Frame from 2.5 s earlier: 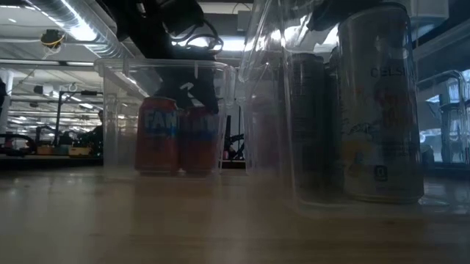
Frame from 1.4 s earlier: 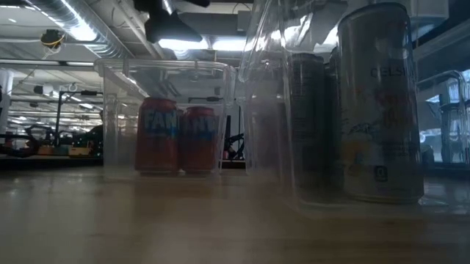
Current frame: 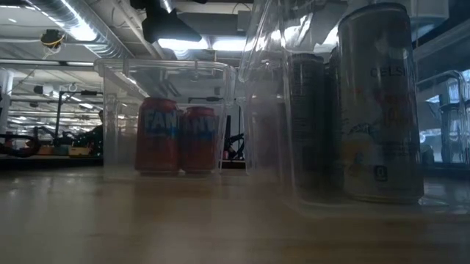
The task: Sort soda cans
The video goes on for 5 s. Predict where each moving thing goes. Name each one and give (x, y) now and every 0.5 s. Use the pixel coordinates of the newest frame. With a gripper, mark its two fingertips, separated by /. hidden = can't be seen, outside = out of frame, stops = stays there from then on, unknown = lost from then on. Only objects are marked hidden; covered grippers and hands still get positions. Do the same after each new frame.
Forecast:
orange Fanta can: hidden hidden hidden hidden hidden hidden hidden (250, 23) (242, 27) (228, 34) (218, 53)
robot's left gripper: (200, 38)/(205, 2) (199, 39)/(204, 3) (200, 39)/(204, 3) (199, 39)/(205, 3) (199, 39)/(205, 3) (198, 38)/outside (198, 38)/outside (203, 19)/(206, 6) (203, 30)/(203, 29) (196, 53)/(196, 53) (188, 71)/(188, 71)
robot's right gripper: outside outside outside outside outside outside outside outside (245, 6)/(246, 14) (229, 16)/(232, 22) (201, 3)/(210, 13)

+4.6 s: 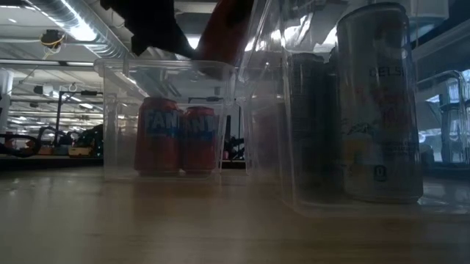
orange Fanta can: (225, 35) (216, 58) (206, 80) (201, 98) (199, 113) (197, 128) (196, 134) stops
robot's left gripper: (193, 59)/(193, 59) (185, 74)/(185, 73) (160, 36)/(160, 36) (156, 44)/(156, 43) (157, 48)/(157, 47) (157, 48)/(157, 48) (157, 48)/(157, 48) (170, 8)/(170, 8) outside (180, 64)/(180, 64) (197, 89)/(197, 89)
robot's right gripper: (225, 14)/(228, 21) (199, 4)/(208, 14) (197, 44)/(208, 50) (198, 78)/(207, 83) (188, 101)/(198, 105) (184, 103)/(197, 107) (215, 20)/(220, 35) outside outside (431, 13)/(431, 13) (425, 8)/(425, 8)

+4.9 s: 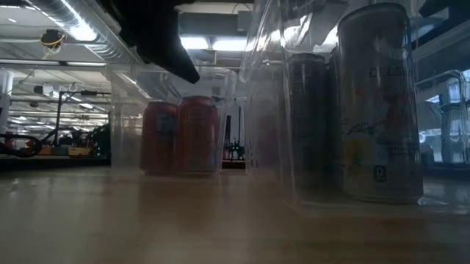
orange Fanta can: (161, 138) (167, 141) (173, 143) stops
clear plastic bin: (170, 122) (176, 128) (180, 132) stops
clear plastic bin: (290, 128) (290, 128) (290, 128) (286, 133) (286, 133) (286, 133) (284, 134) (277, 135) (270, 135) stops
red Coca-Cola can: (270, 139) (270, 139) (270, 139) (268, 143) (268, 143) (268, 143) (266, 143) (260, 143) (254, 144) stops
robot's left gripper: (198, 83)/(198, 83) (200, 102)/(200, 102) (182, 129)/(182, 129) (187, 129)/(187, 129) (202, 109)/(202, 109) (182, 127)/(182, 127) (190, 123)/(190, 123) stops
robot's right gripper: (426, 9)/(426, 9) (424, 7)/(424, 7) (422, 6)/(422, 6) (419, 3)/(419, 3) (384, 32)/(384, 32) (364, 83)/(364, 83) (338, 117)/(338, 117) (318, 130)/(318, 130) (300, 123)/(300, 123) (308, 73)/(308, 73) (301, 85)/(301, 85)

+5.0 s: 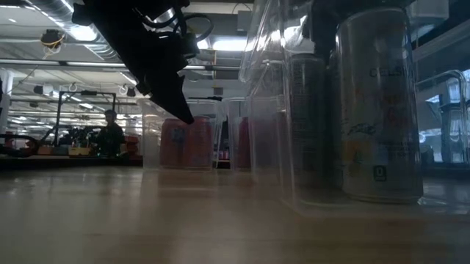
clear plastic bin: (363, 99) (363, 99) (363, 99) (364, 99) (369, 100) (377, 103) (398, 106) (409, 107) (411, 107) (411, 107) (408, 110)
white Celsius can: (379, 103) (379, 103) (379, 103) (379, 104) (381, 106) (386, 109) (412, 114) (433, 115) (439, 115) (439, 115) (433, 117)
dark slim can: (308, 121) (308, 121) (308, 121) (310, 121) (318, 123) (332, 125) (359, 127) (375, 128) stops
robot's left gripper: (192, 122)/(192, 122) (192, 122)/(192, 122) (192, 122)/(192, 122) (212, 92)/(212, 92) (249, 109)/(249, 109) (285, 110)/(285, 110) (310, 111)/(310, 111) (316, 108)/(316, 108) (233, 93)/(233, 93) (220, 96)/(220, 96) (221, 94)/(221, 94)
robot's right gripper: (301, 85)/(301, 85) (297, 108)/(297, 108) (299, 96)/(299, 96) (404, 54)/(404, 54) (439, 89)/(439, 89) (421, 97)/(421, 97) (433, 92)/(433, 92) (463, 35)/(463, 35) outside outside outside

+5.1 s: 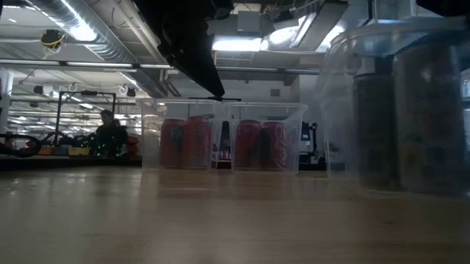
clear plastic bin: (408, 111) (390, 123) (379, 128) (363, 134) (345, 137) (339, 139) stops
white Celsius can: (431, 118) (398, 128) (387, 132) (374, 136) (356, 139) (347, 140) stops
dark slim can: (377, 131) (359, 135) (353, 137) (345, 140) (331, 142) (325, 142) stops
robot's left gripper: (221, 94)/(221, 94) (221, 94)/(221, 94) (221, 94)/(221, 94) (226, 91)/(226, 91) (228, 90)/(228, 90) (229, 91)/(229, 91) (218, 23)/(218, 23) (192, 1)/(192, 1) (169, 31)/(169, 31) (151, 53)/(151, 53) (148, 68)/(148, 68)
robot's right gripper: outside (418, 76)/(418, 76) (414, 105)/(414, 105) (410, 111)/(410, 111) (380, 117)/(380, 117) (368, 120)/(368, 120) (367, 63)/(367, 63) outside (380, 21)/(380, 21) (372, 46)/(372, 46) (370, 68)/(370, 68)

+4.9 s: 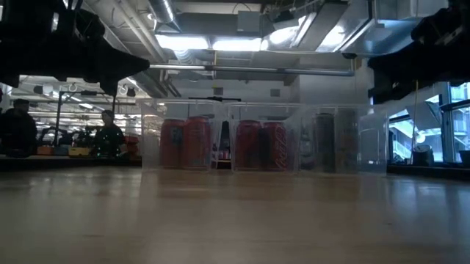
robot's left gripper: (148, 64)/(148, 64) (148, 72)/(148, 72) (146, 63)/(146, 63) (140, 103)/(140, 103) (138, 102)/(138, 102) (141, 69)/(141, 69) (128, 60)/(128, 60) (123, 65)/(123, 65) stops
robot's right gripper: (370, 64)/(370, 64) (369, 77)/(369, 77) (368, 61)/(368, 61) (368, 62)/(368, 62) (370, 67)/(370, 67) (370, 68)/(370, 68) (372, 69)/(372, 69) (374, 70)/(374, 70) (374, 67)/(374, 67) stops

